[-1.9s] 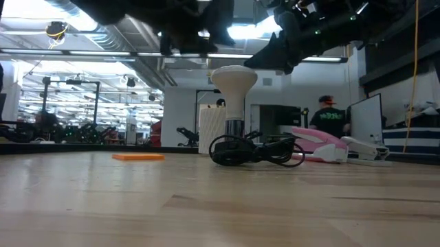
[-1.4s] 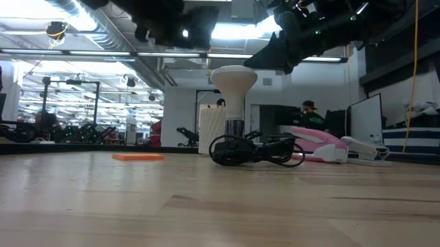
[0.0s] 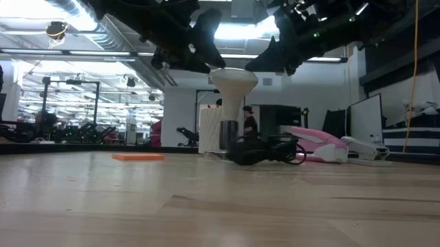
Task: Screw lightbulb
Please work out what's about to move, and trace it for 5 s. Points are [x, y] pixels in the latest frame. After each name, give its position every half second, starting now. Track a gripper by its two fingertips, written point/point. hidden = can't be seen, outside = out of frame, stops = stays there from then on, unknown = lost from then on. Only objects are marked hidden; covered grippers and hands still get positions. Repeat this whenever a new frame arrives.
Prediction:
chrome lamp socket base: [228, 143] [225, 143] [221, 143] stops
robot's left gripper: [211, 71]/[224, 66] [213, 71]/[226, 65] [221, 51]/[233, 48] [209, 38]/[221, 38] [185, 75]/[194, 78] [190, 98]/[199, 98] [207, 102]/[213, 103] [216, 111]/[221, 113] [221, 107]/[225, 108] [225, 103]/[229, 104] [222, 109]/[227, 109]

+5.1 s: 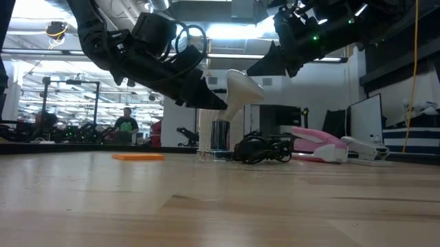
white light bulb: [237, 96] [237, 96] [237, 96] [237, 96] [238, 96] [240, 96] [243, 87] [223, 87] [198, 108] [179, 137] [180, 138]
robot's left gripper: [222, 109]/[227, 109] [223, 108]/[228, 107] [223, 108]/[228, 107] [221, 107]/[229, 107] [232, 105]/[239, 105] [238, 108]/[244, 112] [239, 105]/[244, 107] [230, 90]/[236, 91] [178, 125]/[185, 125] [170, 145]/[178, 147] [167, 151]/[178, 154]
robot's right gripper: [247, 74]/[247, 74] [247, 74]/[247, 74] [247, 74]/[247, 74] [247, 74]/[247, 74] [247, 74]/[247, 74] [247, 74]/[247, 74] [248, 66]/[248, 66] [270, 47]/[270, 47] [274, 54]/[274, 54] stops

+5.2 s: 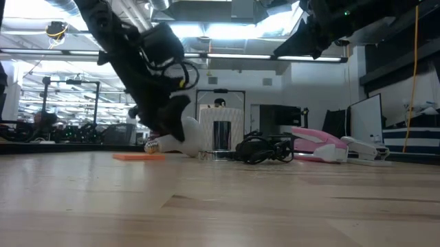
robot's left gripper: [171, 141]/[182, 143] [174, 101]/[186, 97] [167, 82]/[170, 80] [160, 66]/[160, 66] [151, 36]/[151, 36] [150, 34]/[150, 34] [139, 28]/[138, 27] [124, 49]/[124, 49] [110, 82]/[110, 82] [107, 85]/[106, 85] [106, 90]/[106, 90]
robot's right gripper: [274, 54]/[274, 54] [274, 54]/[274, 54] [274, 54]/[274, 54] [274, 54]/[274, 54] [274, 54]/[274, 54] [274, 54]/[274, 54] [286, 67]/[286, 67] [327, 120]/[327, 120] [338, 124]/[338, 124] [335, 96]/[335, 96] [337, 77]/[337, 77]

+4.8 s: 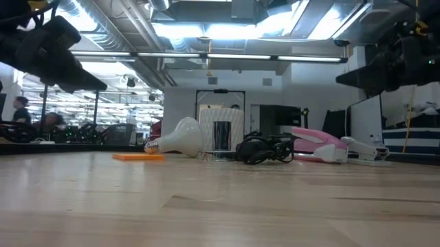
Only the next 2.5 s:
robot's right gripper: [336, 83]/[336, 83] [340, 67]/[340, 67] stops

